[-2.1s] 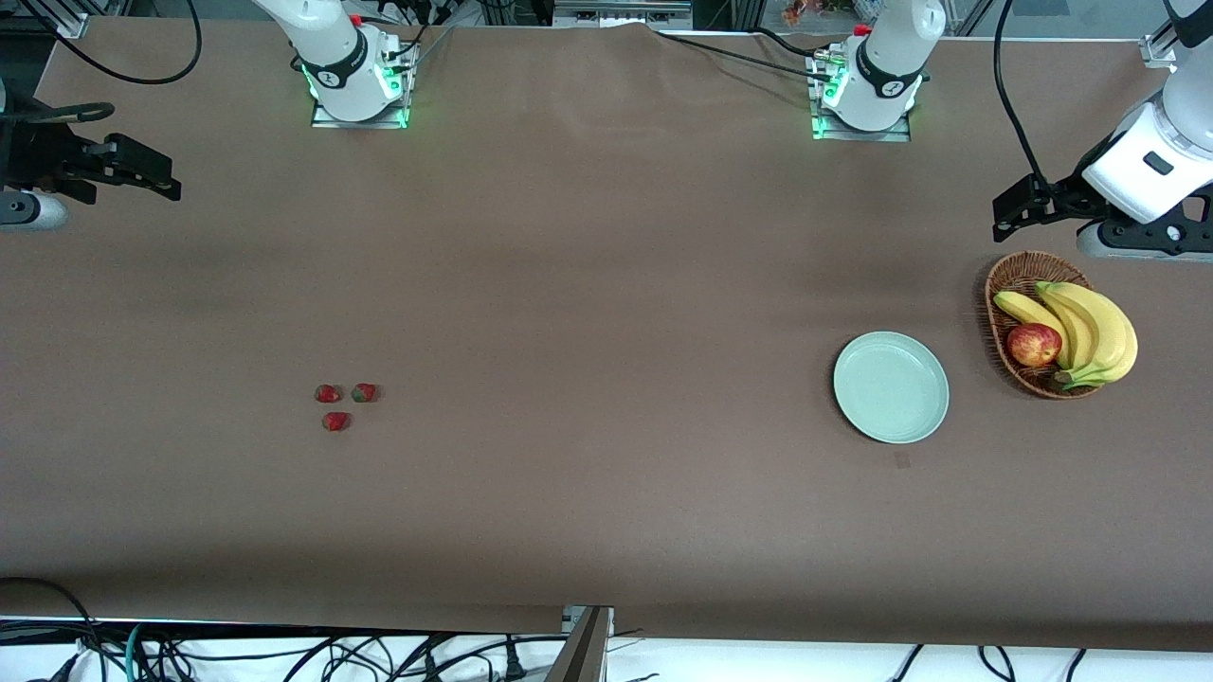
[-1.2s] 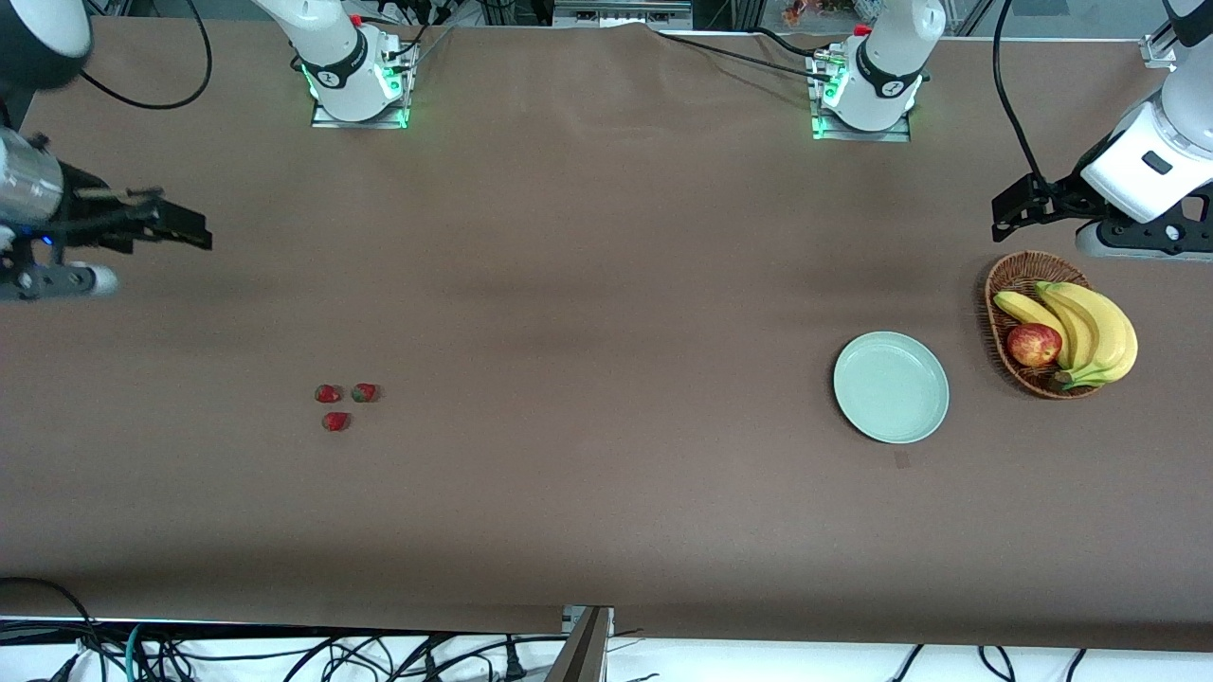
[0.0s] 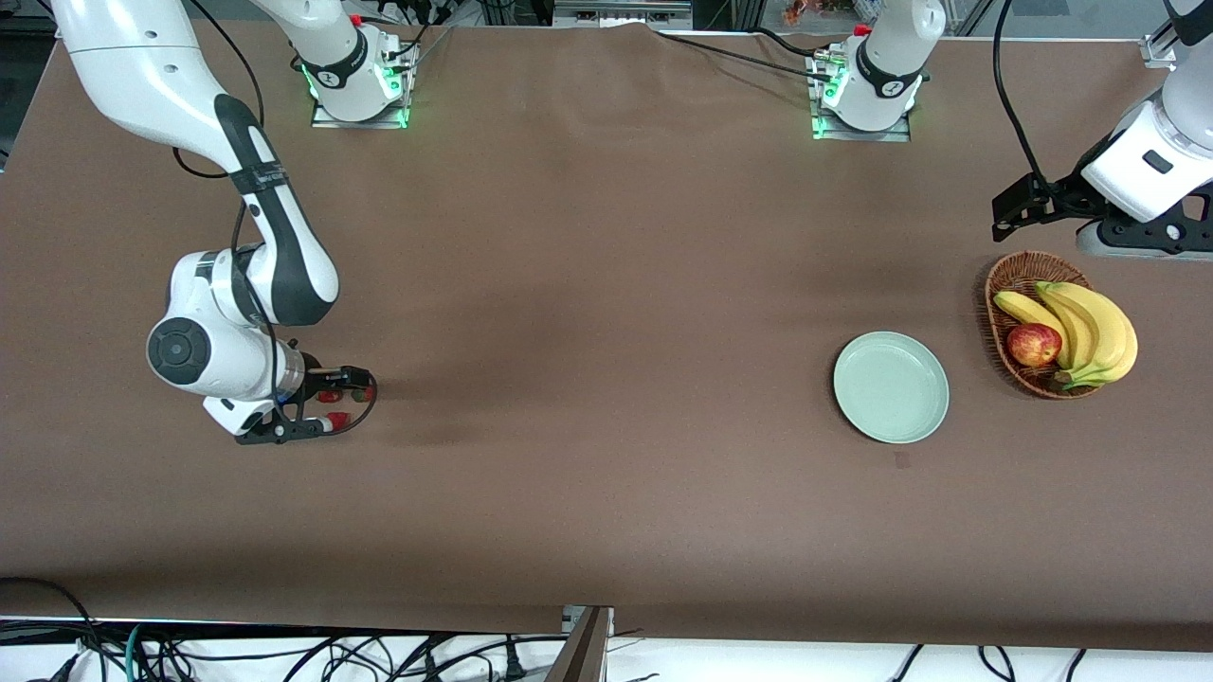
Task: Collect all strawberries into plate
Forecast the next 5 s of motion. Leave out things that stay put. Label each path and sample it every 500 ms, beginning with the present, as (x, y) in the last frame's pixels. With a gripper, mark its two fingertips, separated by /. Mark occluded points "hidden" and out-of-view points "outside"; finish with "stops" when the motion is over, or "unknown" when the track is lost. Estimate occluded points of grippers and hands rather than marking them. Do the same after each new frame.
red strawberry: (364, 392) (364, 392) (364, 392) (382, 399) (460, 388) (563, 367) (665, 346) (701, 339) (701, 339) (701, 339) hidden
robot's left gripper: (992, 239)/(1068, 242) (992, 239)/(1068, 242) (992, 239)/(1068, 242) (992, 239)/(1068, 242) (991, 238)/(1068, 242) (991, 238)/(1068, 242) (991, 238)/(1068, 242) (992, 239)/(1068, 243) (905, 238)/(972, 246) (774, 316)/(830, 312) (700, 348)/(748, 340)
robot's right gripper: (310, 391)/(361, 386) (337, 391)/(386, 387) (344, 391)/(389, 388) (365, 395)/(380, 394) (496, 381)/(512, 383) (658, 337)/(673, 339) (669, 340)/(696, 343) (547, 376)/(599, 385) (376, 406)/(430, 404) (299, 425)/(352, 412) (292, 436)/(342, 420)

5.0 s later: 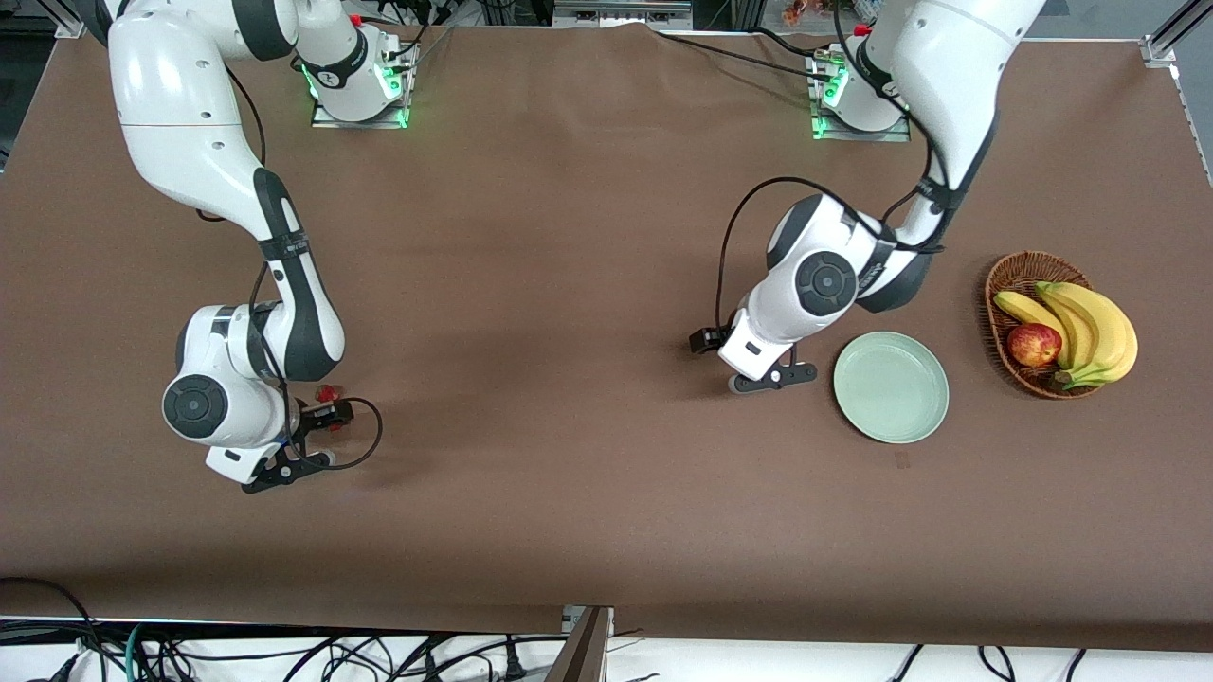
red strawberry: (336, 421) hidden hidden hidden hidden (669, 349) (671, 349) (675, 350) (677, 350) (677, 350) hidden
robot's left gripper: (702, 347)/(750, 340) (674, 340)/(719, 329) (682, 338)/(718, 330) (693, 339)/(711, 335) (747, 341)/(763, 338) (861, 356)/(879, 357) (885, 361)/(903, 366) (867, 360)/(907, 371) (786, 359)/(836, 383) (685, 345)/(732, 363) (662, 344)/(708, 357)
robot's right gripper: (290, 436)/(341, 420) (308, 430)/(354, 418) (325, 428)/(344, 422) (392, 418)/(411, 414) (504, 383)/(523, 386) (630, 353)/(647, 359) (668, 349)/(689, 354) (575, 380)/(625, 392) (404, 390)/(460, 388) (303, 398)/(357, 386) (289, 398)/(340, 387)

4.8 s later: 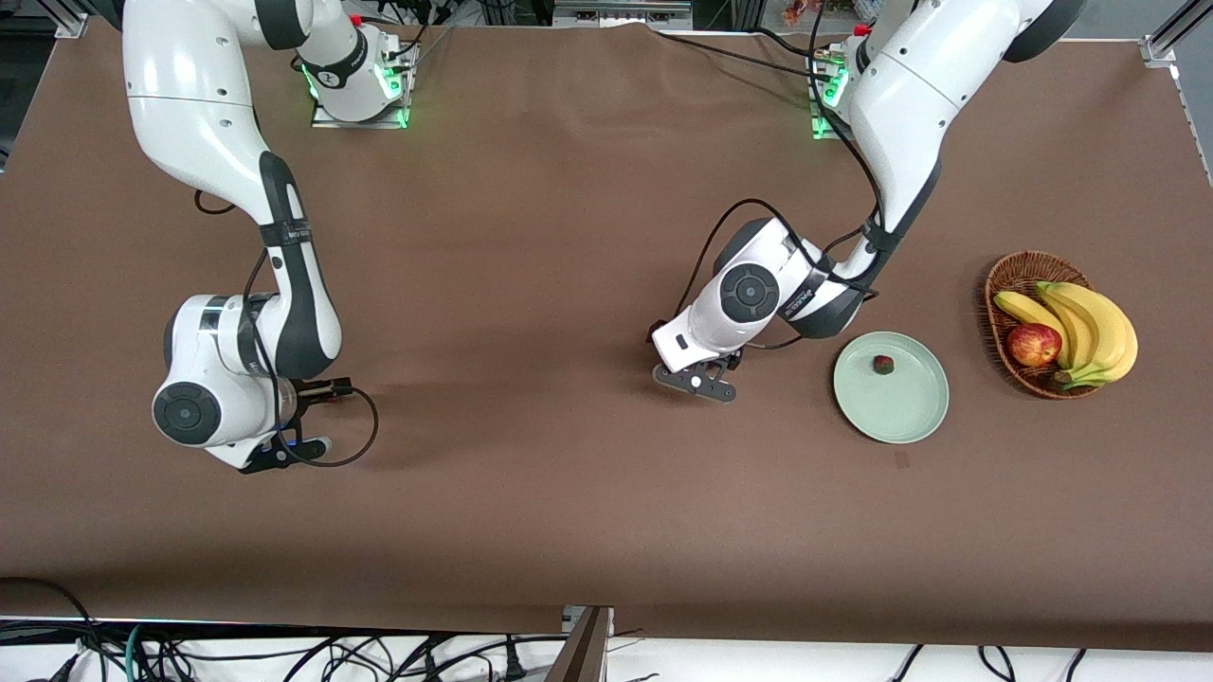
red strawberry: hidden (328, 394) (328, 394) (328, 394) hidden hidden (671, 352) (680, 355) stops
robot's left gripper: (663, 346)/(709, 361) (657, 344)/(703, 357) (672, 354)/(691, 359) (674, 356)/(691, 360) (731, 375)/(749, 381) (850, 373)/(868, 382) (881, 368)/(897, 378) (868, 362)/(907, 389) (816, 351)/(863, 373) (716, 352)/(766, 351) (679, 365)/(725, 356)
robot's right gripper: (287, 400)/(340, 389) (295, 394)/(345, 384) (299, 397)/(347, 388) (316, 396)/(335, 392) (369, 397)/(387, 394) (501, 374)/(520, 377) (650, 351)/(667, 356) (674, 350)/(696, 355) (586, 378)/(637, 386) (428, 381)/(486, 380) (241, 322)/(308, 316)

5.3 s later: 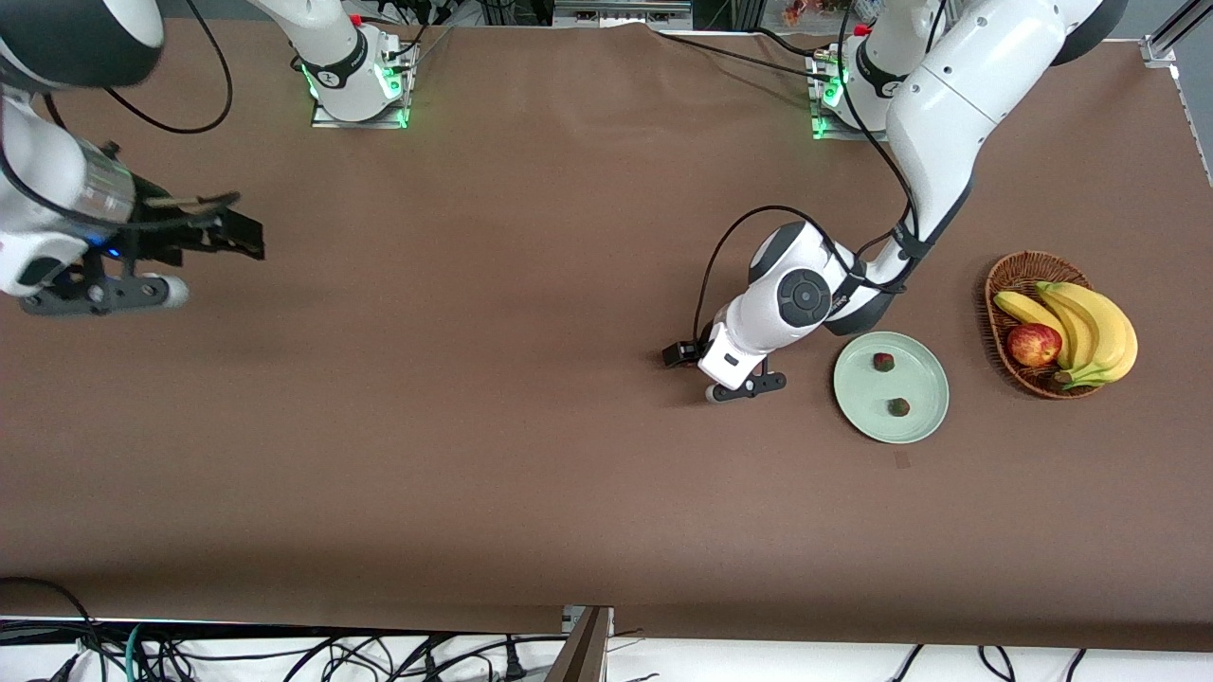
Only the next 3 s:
red strawberry: (682, 356) (682, 356) hidden hidden hidden hidden (864, 360)
robot's left gripper: (673, 360)/(717, 352) (669, 356)/(708, 349) (679, 355)/(694, 352) (711, 347)/(728, 344) (833, 350)/(851, 352) (867, 355)/(894, 359) (872, 355)/(928, 361)
robot's right gripper: (184, 260)/(258, 254) (89, 199)/(170, 200) (101, 199)/(181, 198) (102, 199)/(183, 198) stops

